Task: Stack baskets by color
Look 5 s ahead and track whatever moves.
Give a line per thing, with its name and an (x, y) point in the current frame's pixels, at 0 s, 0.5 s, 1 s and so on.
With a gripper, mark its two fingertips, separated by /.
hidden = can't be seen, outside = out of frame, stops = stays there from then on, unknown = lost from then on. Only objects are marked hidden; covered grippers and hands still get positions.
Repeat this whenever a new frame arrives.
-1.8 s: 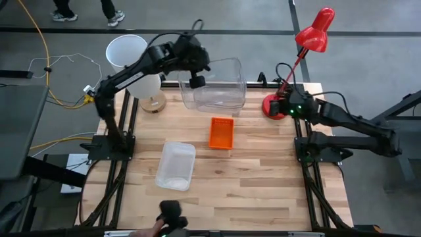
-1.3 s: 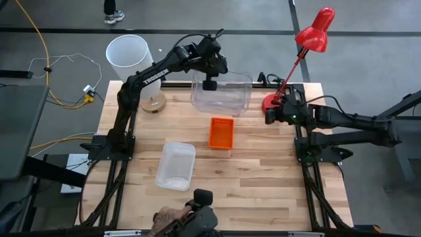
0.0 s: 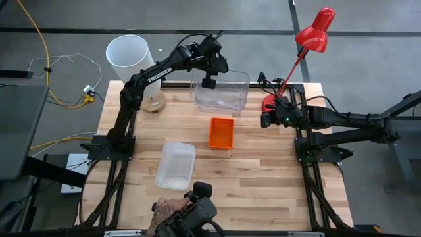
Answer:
robot's left gripper: (220, 69)/(220, 69) (222, 72)/(222, 72) (222, 68)/(222, 74) (220, 50)/(222, 60) (203, 66)/(205, 75) (205, 100)/(206, 111) (180, 112)/(179, 121) (177, 115)/(175, 125) stops
robot's right gripper: (262, 113)/(262, 113) (262, 113)/(262, 113) (262, 113)/(262, 113) (259, 109)/(259, 109) (244, 104)/(244, 104) (224, 111)/(227, 106) (220, 115)/(222, 109) (218, 111)/(220, 105) (217, 106)/(219, 101) (221, 107)/(222, 103) (218, 105)/(218, 105)

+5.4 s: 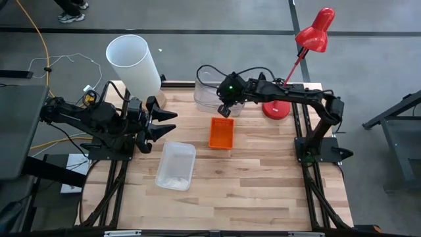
clear plastic basket: (220, 91) (224, 95) (227, 95) stops
robot's left gripper: (177, 115)/(176, 125) (177, 115)/(176, 125) (177, 115)/(176, 125) (177, 115)/(176, 125) (177, 115)/(176, 125) (177, 113)/(176, 124) (179, 113)/(178, 124) (173, 110)/(173, 110) (166, 123)/(166, 123) (160, 129)/(160, 129) (166, 135)/(166, 135)
robot's right gripper: (219, 100)/(219, 100) (223, 105)/(223, 105) (228, 103)/(228, 103) (228, 107)/(228, 107) (228, 110)/(231, 103) (246, 116)/(250, 110) (252, 115)/(253, 107) (251, 116)/(252, 108) (251, 114)/(253, 106) (251, 113)/(253, 106) (251, 116)/(252, 110)

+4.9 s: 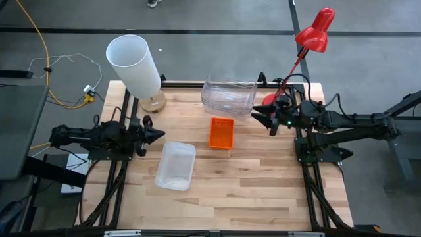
robot's right gripper: (251, 113)/(252, 108) (264, 128)/(264, 125) (269, 134)/(269, 134) (265, 140)/(265, 140) stops

